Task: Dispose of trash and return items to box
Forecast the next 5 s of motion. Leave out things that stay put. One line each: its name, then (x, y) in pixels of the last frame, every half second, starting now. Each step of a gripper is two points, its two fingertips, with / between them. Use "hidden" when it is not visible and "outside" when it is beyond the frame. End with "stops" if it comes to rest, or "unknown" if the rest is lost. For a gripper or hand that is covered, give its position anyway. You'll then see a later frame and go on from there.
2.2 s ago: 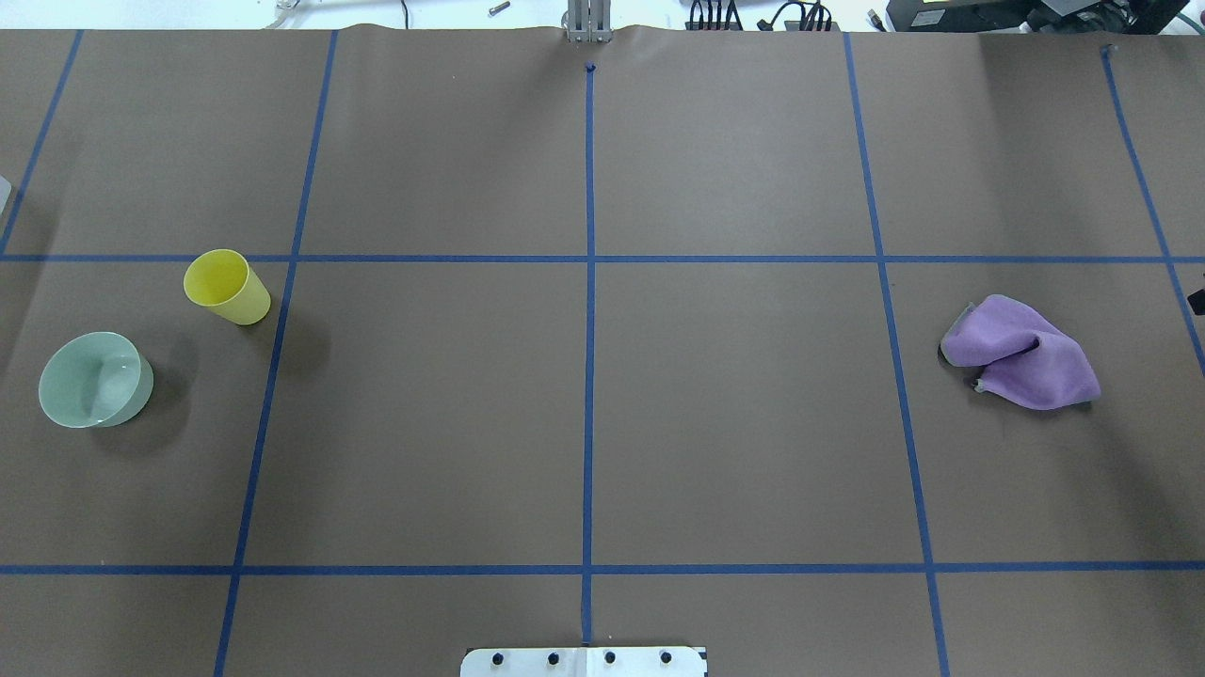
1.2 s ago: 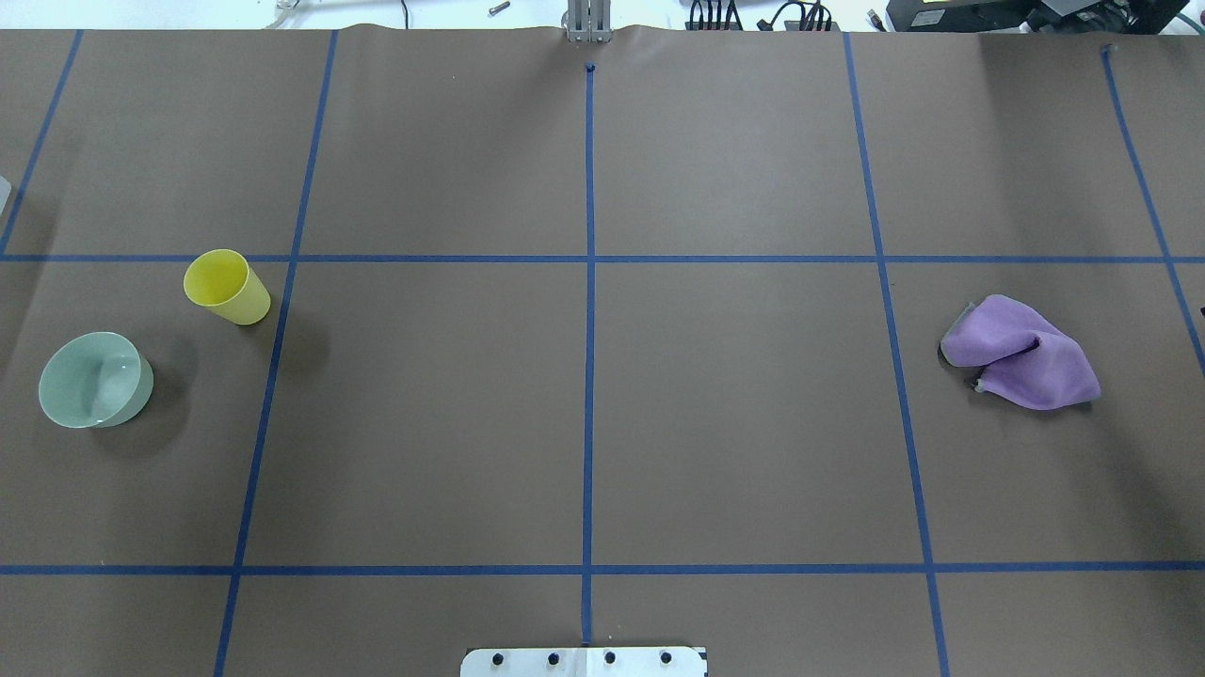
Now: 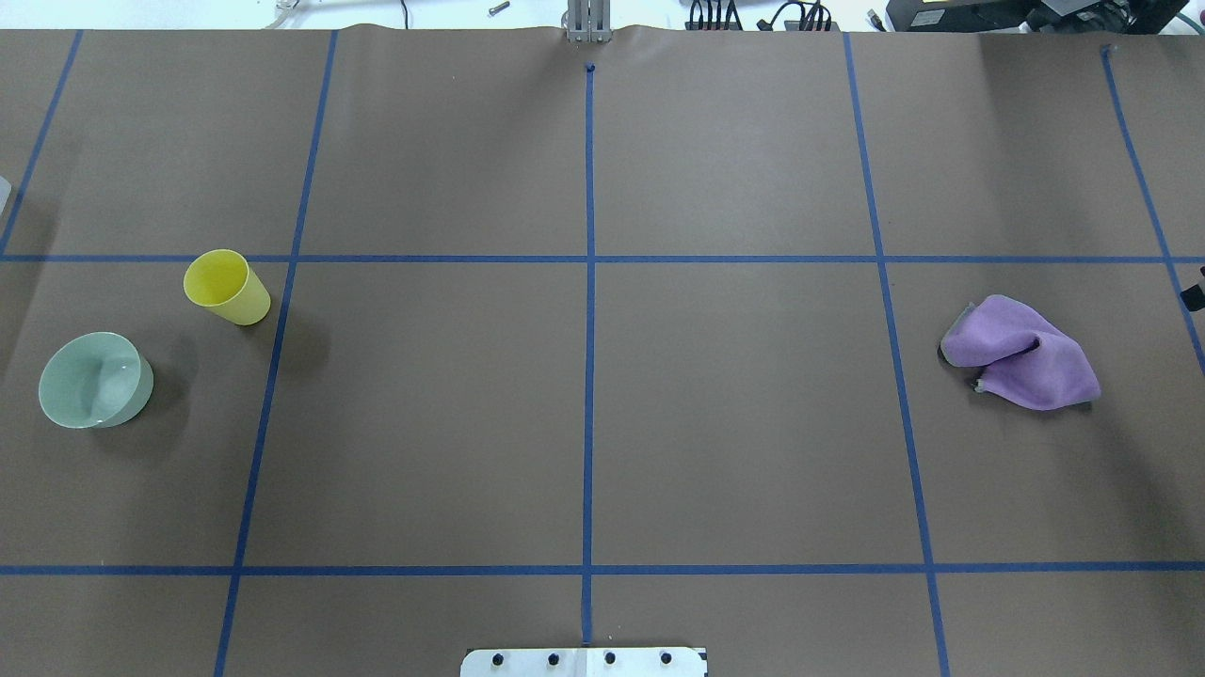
yellow cup: (226, 286) (226, 286) (226, 286) (226, 286) (226, 286) (226, 286) (225, 286) (213, 254) (116, 220) (2, 199) hidden
robot's left gripper: outside (87, 281)/(153, 287) (149, 284)/(211, 292) (173, 293)/(234, 300) (186, 294)/(242, 301) (201, 298)/(240, 302) (223, 302)/(226, 302) (232, 286)/(234, 286) (84, 225)/(86, 225) outside outside
robot's right gripper: (1189, 305)/outside (1183, 299)/outside (1182, 299)/outside (1181, 299)/outside (1179, 301)/outside (1176, 303)/outside (1173, 303)/outside (1153, 276)/outside (1146, 264)/outside stops

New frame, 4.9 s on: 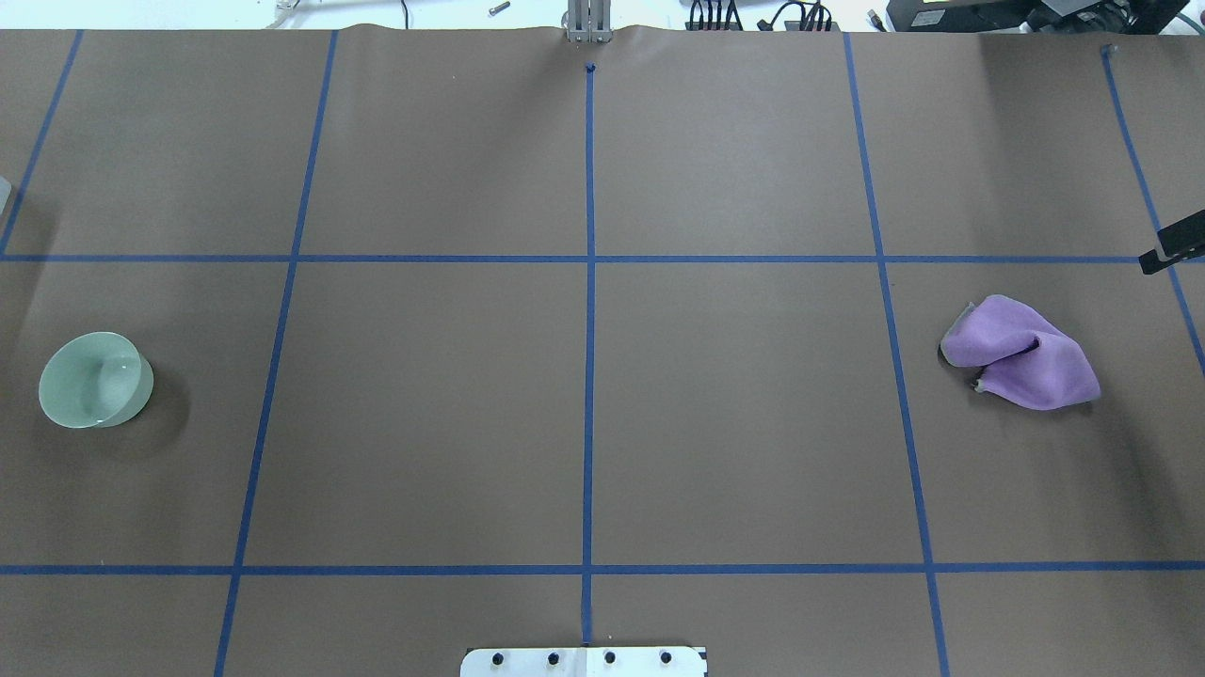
robot's left gripper: outside outside outside outside outside outside/(7, 334) (15, 379)/(77, 377) (44, 371)/(100, 367) (52, 371)/(107, 368) (64, 384)/(117, 382) (88, 391)/(125, 391)
robot's right gripper: (1147, 267)/outside (1147, 269)/outside (1147, 270)/outside (1146, 272)/outside (1146, 274)/outside (1143, 278)/outside (1139, 282)/outside (1135, 284)/(1203, 284) stops

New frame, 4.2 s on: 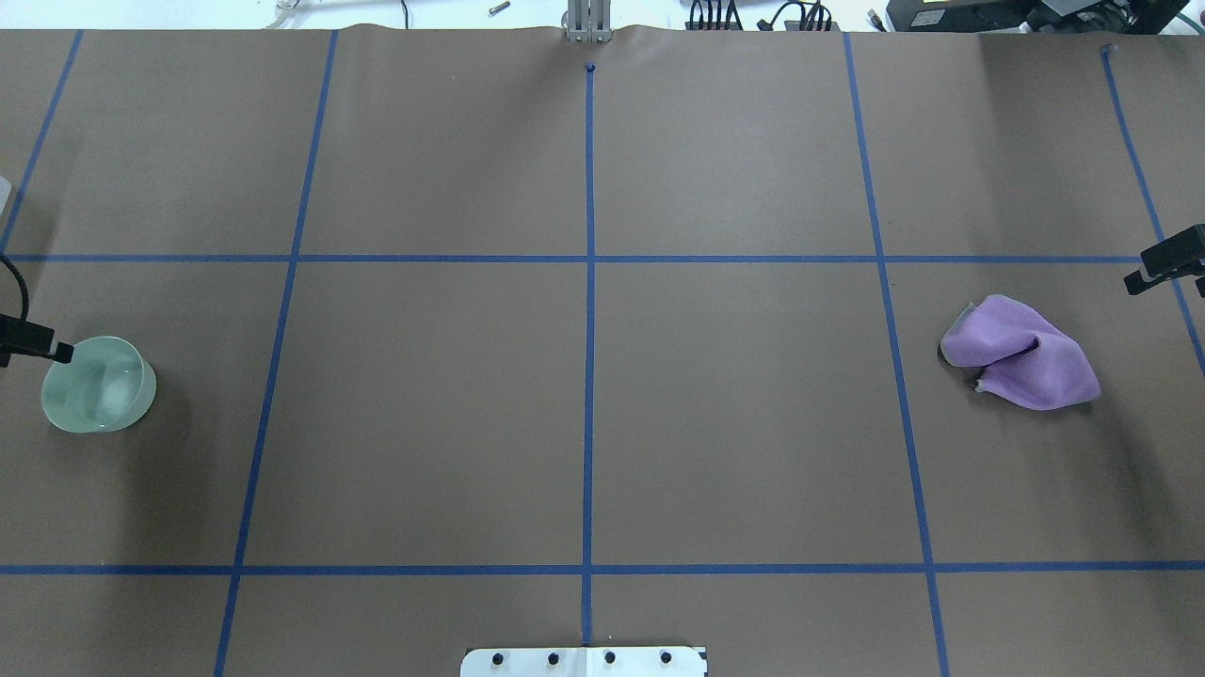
pale green bowl: (98, 385) (108, 381) (117, 376) (124, 372) hidden hidden hidden hidden hidden hidden hidden
robot's left gripper: (56, 376)/(110, 373) (73, 388)/(125, 388) (105, 395)/(119, 395) (126, 374)/(127, 374) (55, 313)/(56, 312) outside outside outside outside outside outside

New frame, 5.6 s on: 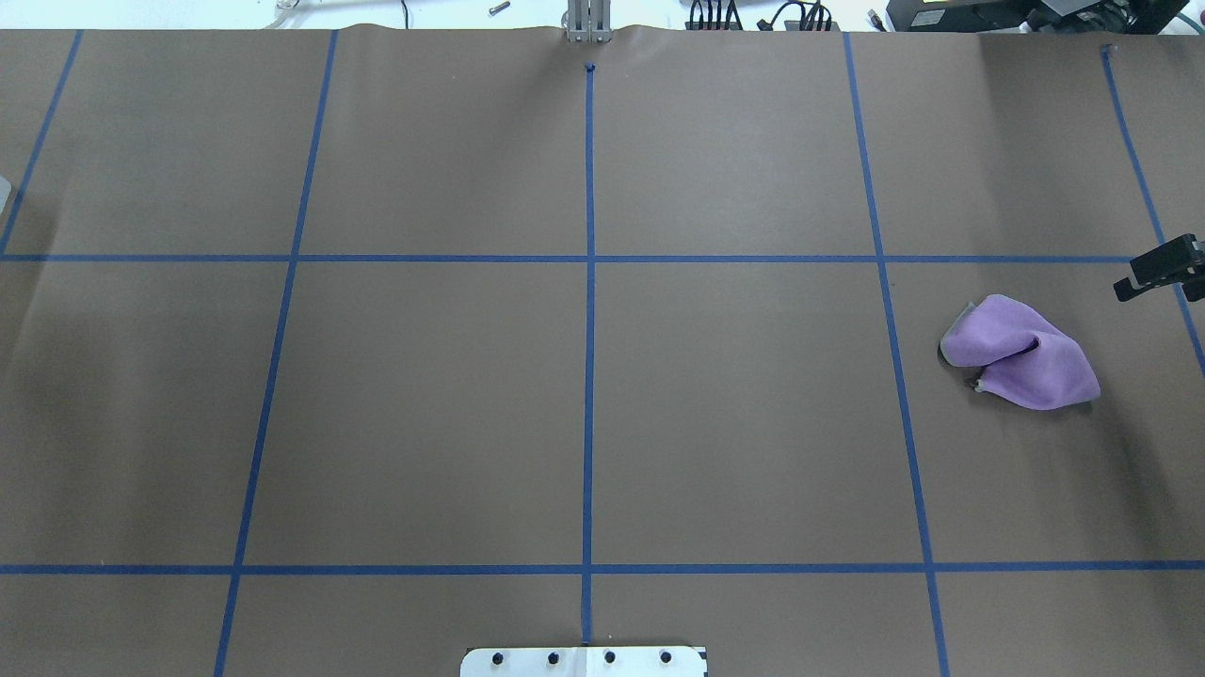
purple cloth: (1022, 354) (1022, 354) (1022, 354) (1022, 354) (1051, 330) (1077, 308) hidden hidden hidden hidden hidden
robot's left gripper: outside outside outside/(8, 210) outside/(18, 229) outside/(23, 240) outside/(25, 241) outside/(24, 244) outside/(23, 249) stops
robot's right gripper: (1123, 294)/(1189, 291) (1091, 289)/(1158, 291) (1027, 317)/(1093, 320) (1006, 346)/(1069, 339) (1024, 350)/(1040, 347) (1128, 293)/(1131, 292) outside outside outside outside outside

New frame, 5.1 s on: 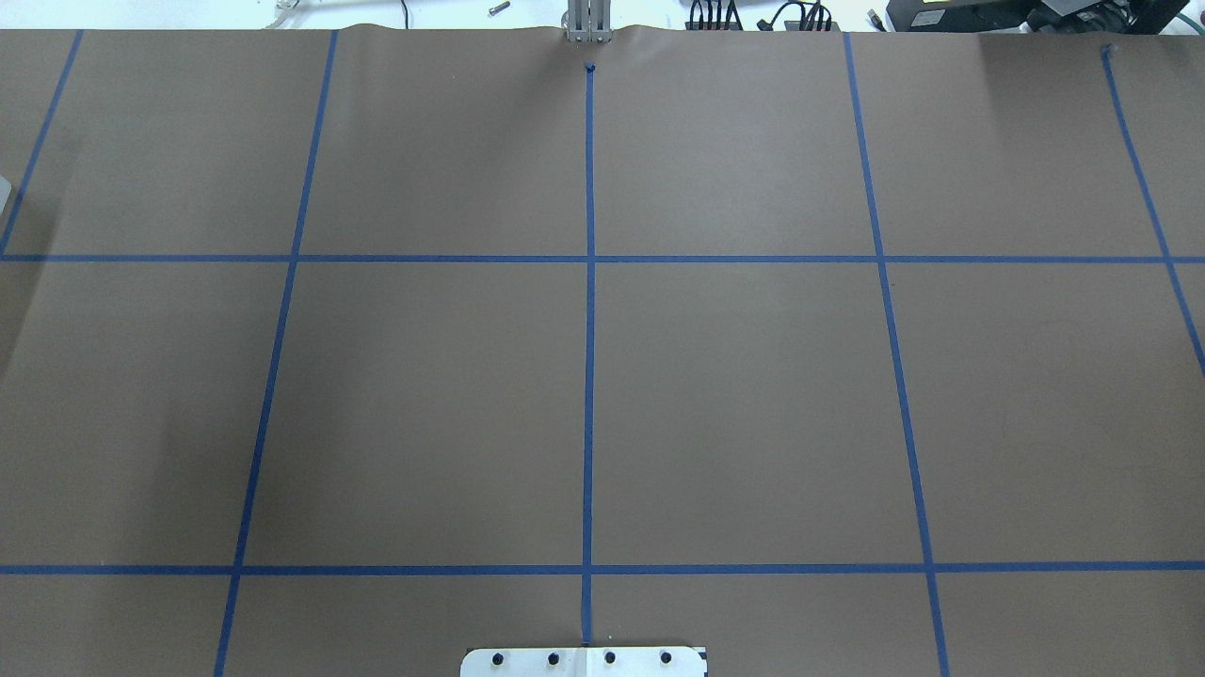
robot's left gripper: outside/(17, 256) outside outside outside outside outside outside outside outside outside outside

